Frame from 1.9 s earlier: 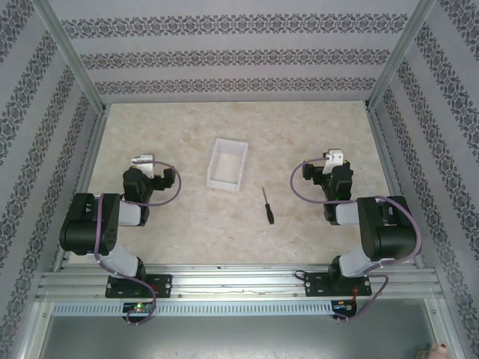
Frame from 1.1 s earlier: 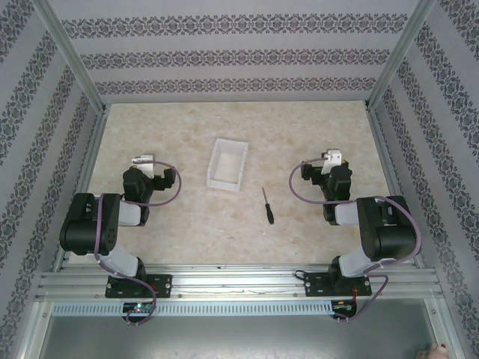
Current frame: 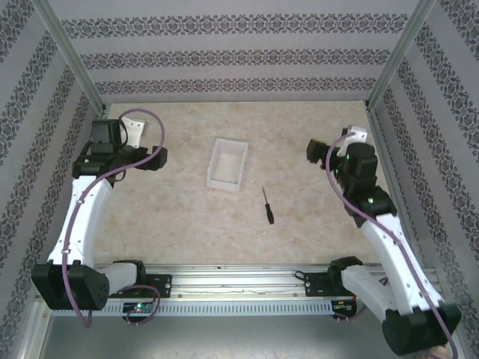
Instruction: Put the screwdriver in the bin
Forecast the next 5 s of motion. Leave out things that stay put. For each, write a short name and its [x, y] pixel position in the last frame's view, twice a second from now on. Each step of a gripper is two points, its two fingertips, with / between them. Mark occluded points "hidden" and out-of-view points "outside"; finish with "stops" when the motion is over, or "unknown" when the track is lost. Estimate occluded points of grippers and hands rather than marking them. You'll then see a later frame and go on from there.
black-handled screwdriver: [268, 207] [268, 207] [268, 207] [268, 207] [268, 207] [268, 207] [269, 207] [270, 207] [272, 207] [275, 203] [278, 201]
left gripper: [116, 151]/[162, 153] [114, 161]/[159, 166] [118, 163]/[162, 172] [121, 165]/[165, 177] [121, 165]/[165, 179] stops
right gripper: [311, 147]/[356, 159] [280, 207]/[325, 206] [271, 213]/[309, 210] [263, 217]/[295, 213] [262, 216]/[290, 212] [261, 215]/[285, 211] [264, 215]/[282, 211] [266, 214]/[279, 212] [269, 214]/[277, 212] [273, 210]/[281, 208] [275, 209]/[284, 207]

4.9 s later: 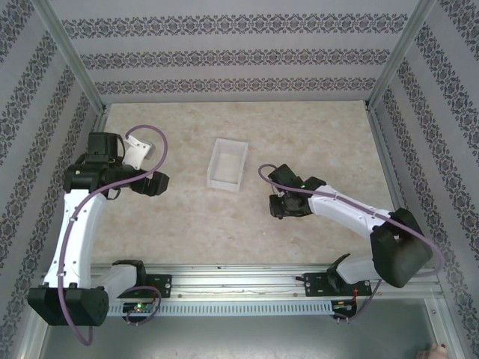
black-handled screwdriver: [278, 201] [280, 200] hidden [233, 187] [230, 179] [228, 172] [225, 164] [225, 165] [228, 166] stops
left gripper: [122, 166]/[165, 182] [125, 167]/[167, 184] [123, 168]/[165, 185] [122, 170]/[164, 187] [122, 170]/[164, 187] [121, 169]/[163, 188] [121, 169]/[163, 188] [122, 169]/[163, 188] [119, 168]/[162, 182] [116, 170]/[159, 174] [121, 176]/[163, 174]
right gripper: [275, 209]/[283, 207] [278, 209]/[286, 207] [254, 185]/[263, 184] [228, 177]/[236, 176] [225, 168]/[234, 168] [223, 160]/[231, 160] [221, 152]/[229, 152] [220, 155]/[232, 155] [226, 146]/[254, 144] [255, 138]/[298, 138] [295, 156]/[338, 157]

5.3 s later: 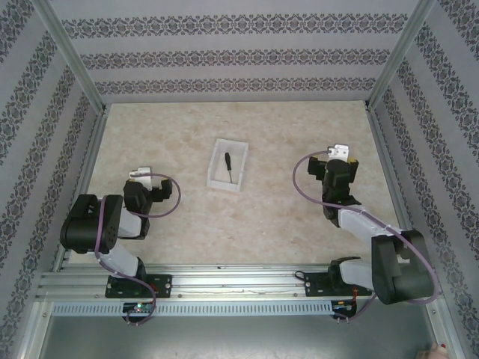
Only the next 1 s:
left gripper: [127, 181]/[168, 179] [129, 176]/[170, 175] [131, 170]/[172, 171]

